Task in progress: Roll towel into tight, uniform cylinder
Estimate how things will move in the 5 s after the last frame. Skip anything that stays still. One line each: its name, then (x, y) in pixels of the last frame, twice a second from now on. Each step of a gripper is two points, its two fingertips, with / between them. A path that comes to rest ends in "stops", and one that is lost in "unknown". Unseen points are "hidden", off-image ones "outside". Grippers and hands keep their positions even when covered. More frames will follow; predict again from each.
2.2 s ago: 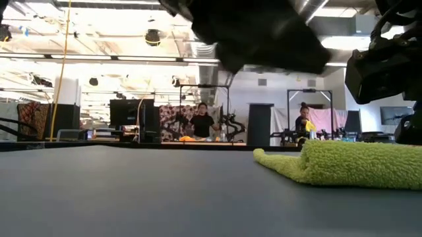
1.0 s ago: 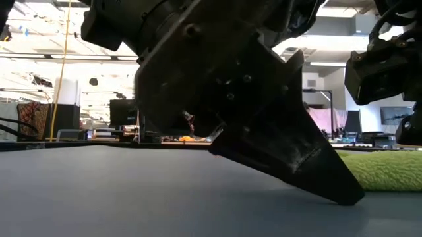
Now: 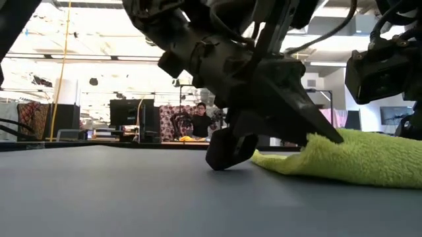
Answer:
green towel: (359, 160) (356, 161) (352, 163) (349, 163) stops
robot's left gripper: (320, 151)/(320, 151) (297, 162)/(297, 162) (283, 179)/(283, 179) (280, 177)/(280, 177) (278, 176)/(278, 176) (278, 176)/(278, 176) (278, 176)/(278, 176) (278, 177)/(278, 177) (274, 181)/(275, 181) stops
robot's right gripper: outside outside outside outside outside outside outside/(416, 139) outside/(384, 157) outside/(385, 161) outside/(412, 77) outside

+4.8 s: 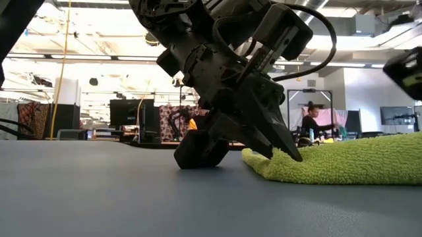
green towel: (349, 161) (346, 163) (343, 164) (340, 166) (338, 165) (328, 157) (326, 157) (329, 160) (331, 164) (337, 166) (339, 167)
robot's left gripper: (275, 180)/(275, 180) (274, 179)/(274, 179) (274, 179)/(274, 179) (274, 180)/(274, 180) (264, 168)/(270, 161) (249, 118)/(252, 113) (288, 68)/(287, 67) (304, 102)/(303, 111) (286, 125)/(283, 132) (289, 151)/(290, 162) (268, 163)/(272, 171)
robot's right gripper: outside outside outside/(406, 158) outside/(396, 166) outside/(409, 192) outside outside/(420, 199) outside/(421, 193) (421, 193)/(414, 191) outside/(416, 191) outside

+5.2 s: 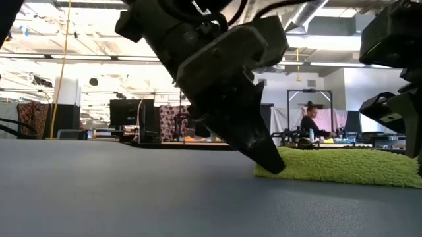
green towel: (339, 167) (336, 169) (333, 171) (330, 170) (328, 157) (332, 166) (335, 173) stops
robot's left gripper: (265, 170)/(267, 172) (254, 168)/(254, 168) (235, 159)/(235, 159) (236, 174)/(239, 170) (249, 112)/(254, 99) (333, 105)/(343, 97) (312, 176)/(323, 172) (305, 182)/(315, 179) stops

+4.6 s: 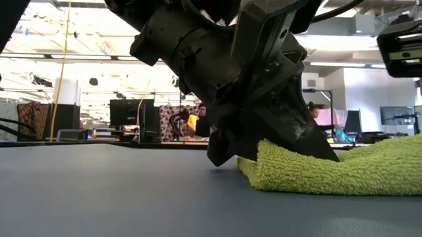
green towel: (338, 170) (338, 172) (338, 172) (340, 173) (342, 174) (338, 172) (333, 172) (328, 159) (324, 157) (324, 157) (319, 162)
robot's left gripper: (303, 184)/(314, 179) (303, 185)/(314, 179) (303, 186)/(313, 179) (302, 183)/(312, 175) (317, 172)/(327, 161) (308, 176)/(317, 164) (318, 157)/(327, 143) (290, 117)/(296, 102) (257, 94)/(259, 88) (285, 84)/(291, 73) (290, 127)/(301, 120)
robot's right gripper: outside outside outside/(420, 175) outside outside outside outside outside (396, 173)/(395, 175) (395, 174)/(395, 176) (392, 174)/(392, 175)

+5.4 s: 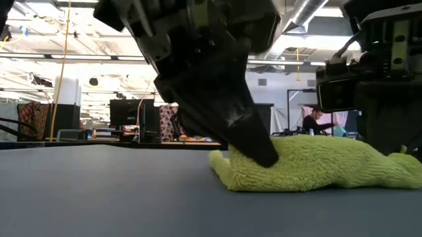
green towel: (315, 165) (313, 165) (309, 167) (309, 167) (307, 161) (307, 162) (306, 163) (306, 163) (304, 163) stops
robot's left gripper: (281, 140)/(281, 139) (267, 145)/(267, 145) (235, 170)/(236, 169) (232, 174)/(239, 169) (231, 147)/(235, 138) (227, 110)/(230, 98) (302, 95)/(312, 83) (291, 144)/(303, 137) (285, 150)/(296, 144) stops
robot's right gripper: (369, 173)/(369, 175) (373, 152)/(373, 154) (367, 174)/(368, 176) (359, 176)/(362, 181) (359, 178)/(363, 184) (359, 179)/(364, 185) (357, 179)/(362, 185) (355, 175)/(360, 182) (350, 155)/(355, 162) (350, 147)/(360, 165) (362, 105)/(369, 132)

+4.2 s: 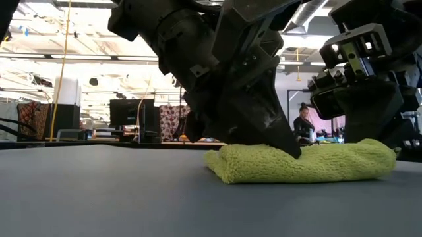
robot's left gripper: (285, 151)/(296, 144) (284, 151)/(296, 144) (284, 151)/(296, 144) (285, 151)/(297, 143) (285, 152)/(298, 143) (285, 153)/(298, 143) (285, 154)/(297, 144) (282, 157)/(295, 146) (278, 160)/(290, 150) (270, 166)/(281, 156) (270, 166)/(281, 156)
robot's right gripper: (350, 153)/(354, 161) (350, 133)/(361, 158) (369, 86)/(366, 112) outside/(371, 76) (394, 147)/(354, 117) (381, 168)/(348, 140) (376, 164)/(373, 162) (412, 168)/(408, 167) (393, 162)/(391, 163) (374, 156)/(373, 158) (377, 176)/(378, 177)

